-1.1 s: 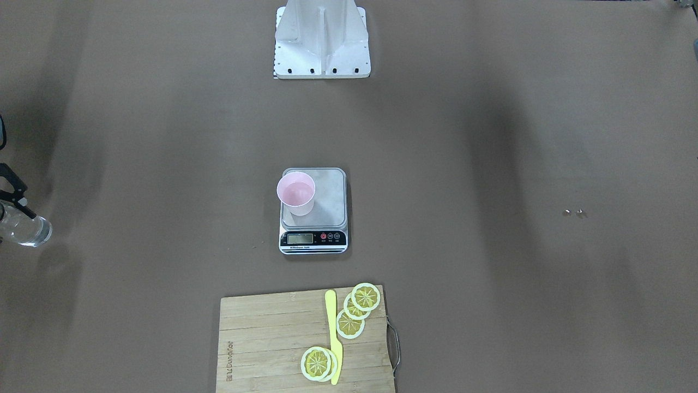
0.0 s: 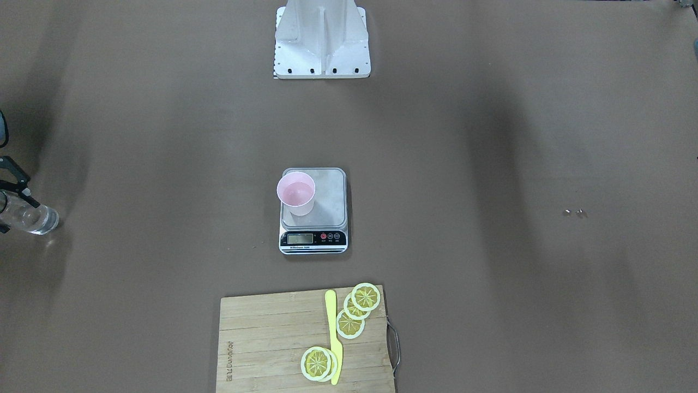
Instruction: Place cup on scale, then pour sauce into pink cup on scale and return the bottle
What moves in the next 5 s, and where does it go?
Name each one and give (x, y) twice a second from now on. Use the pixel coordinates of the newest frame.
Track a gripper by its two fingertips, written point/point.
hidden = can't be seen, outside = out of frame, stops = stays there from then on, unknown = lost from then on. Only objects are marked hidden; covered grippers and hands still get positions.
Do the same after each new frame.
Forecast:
robot's right gripper: (36, 208)/(9, 230) (43, 215)/(15, 235) (45, 215)/(17, 236) (45, 214)/(17, 234) (44, 209)/(11, 232) (43, 201)/(3, 229) (35, 186)/outside (8, 167)/outside outside outside outside

